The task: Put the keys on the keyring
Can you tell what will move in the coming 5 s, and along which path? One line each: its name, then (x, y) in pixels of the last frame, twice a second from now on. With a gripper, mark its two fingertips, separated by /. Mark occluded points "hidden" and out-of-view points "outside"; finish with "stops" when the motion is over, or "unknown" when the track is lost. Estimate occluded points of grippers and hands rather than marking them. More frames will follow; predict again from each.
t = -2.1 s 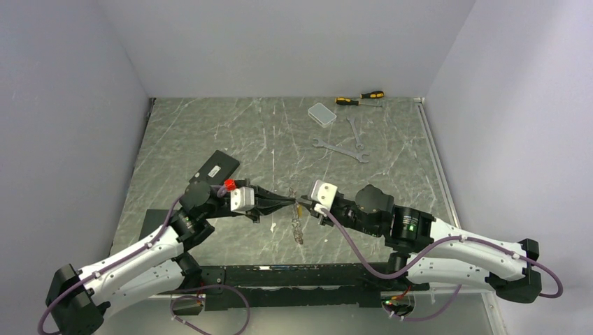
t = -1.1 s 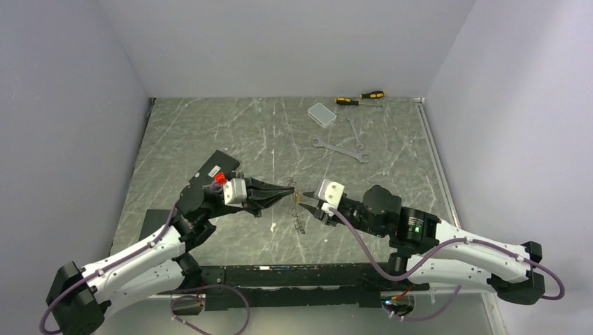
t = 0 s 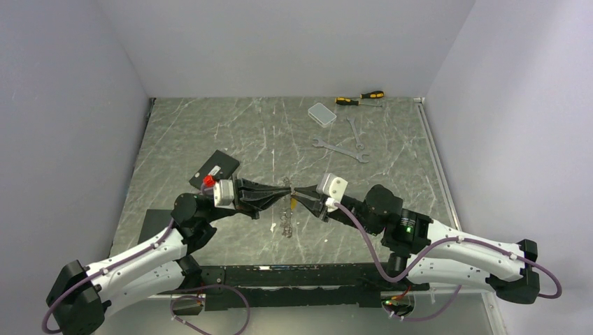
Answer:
large flat metal keyring: (287, 208) (285, 205) (293, 210) (295, 208) (293, 210) (291, 216) stops
robot's left gripper: (290, 189)/(290, 189) (290, 188)/(290, 188) (288, 190)/(289, 191) (285, 194)/(287, 208) (285, 189)/(287, 203) (291, 197)/(291, 209) (293, 201)/(293, 206) (294, 202)/(294, 204) stops
robot's right gripper: (291, 194)/(294, 189) (292, 192)/(293, 191) (294, 195)/(294, 194) (297, 195)/(297, 195) (297, 197)/(298, 196) (297, 200)/(297, 199) (296, 201)/(297, 201) (296, 202)/(296, 201) (298, 206)/(299, 199) stops

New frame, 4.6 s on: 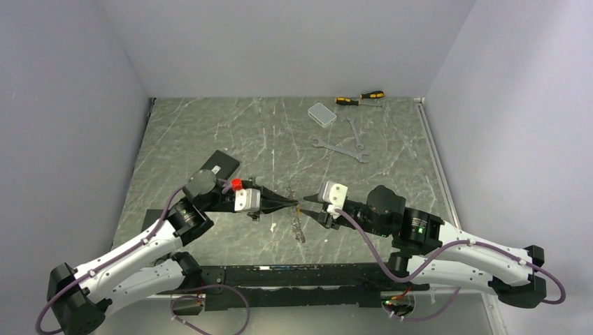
robot's right gripper: (300, 209)/(303, 198) (297, 206)/(299, 199) (293, 207)/(295, 199) (292, 208)/(295, 198) (298, 208)/(303, 195) (297, 200)/(300, 190) (296, 196)/(297, 194) (295, 201)/(296, 199) (297, 203)/(297, 203) stops

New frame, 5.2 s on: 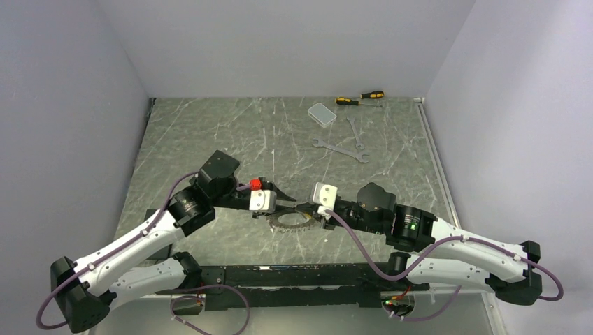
large flat metal keyring: (292, 219) (292, 224) (293, 230) (292, 230) (294, 223) (295, 215) (296, 216) (299, 223) (300, 230) stops
robot's left gripper: (295, 201)/(295, 208) (296, 209)/(295, 210) (295, 212)/(295, 212) (293, 211)/(293, 211) (296, 201)/(296, 201) (297, 191)/(297, 191) (292, 187)/(292, 187) (291, 199)/(290, 213) (298, 212)/(296, 219) (300, 212)/(298, 222) (302, 212)/(301, 215)

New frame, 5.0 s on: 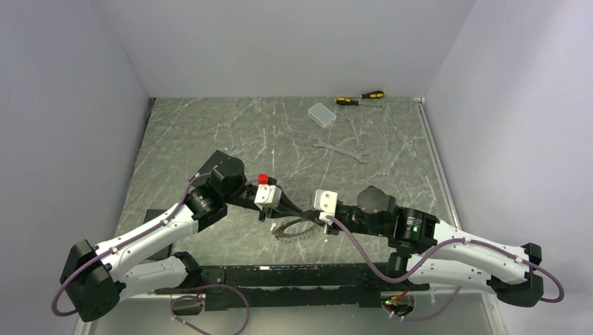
large flat metal keyring: (297, 228) (301, 230) (305, 230) (303, 229) (302, 223) (292, 205) (287, 192) (283, 185) (283, 184) (283, 184) (282, 209)
yellow tagged key: hidden hidden (311, 226) (310, 226) (307, 219) (287, 205) (289, 205) (289, 201) (288, 206) (289, 213) hidden
robot's left gripper: (302, 212)/(301, 214) (295, 215)/(295, 215) (293, 204)/(292, 216) (296, 204)/(293, 231) (295, 216)/(295, 216) (281, 200)/(281, 200) (275, 192)/(275, 192) (276, 189)/(276, 189) (278, 189)/(278, 189) (272, 188)/(272, 196) (259, 205)/(255, 234)
robot's right gripper: (300, 215)/(300, 215) (303, 215)/(303, 215) (303, 216)/(303, 216) (302, 216)/(302, 216) (303, 214)/(303, 214) (306, 219)/(312, 204) (312, 189)/(336, 180) (314, 168)/(328, 183) (298, 172)/(303, 181) (299, 171)/(300, 171) (296, 185)/(297, 185)

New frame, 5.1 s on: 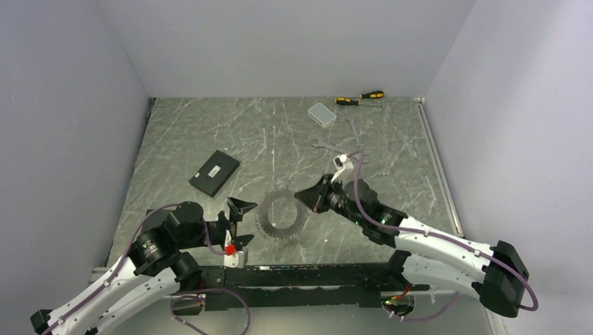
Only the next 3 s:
large flat metal keyring: (282, 214) (288, 219) (286, 206) (286, 200) stops
yellow tagged key: hidden (293, 249) (291, 232) (295, 225) stops
robot's left gripper: (257, 206)/(254, 235) (252, 204)/(254, 234) (255, 199)/(262, 229) (253, 195)/(265, 223) (247, 184)/(268, 204) (237, 178)/(260, 193) (194, 163)/(220, 167)
robot's right gripper: (297, 192)/(298, 192) (302, 205)/(302, 205) (298, 187)/(302, 187) (301, 165)/(317, 164) (328, 167)/(347, 168) (348, 177)/(368, 181) (352, 178)/(372, 183)

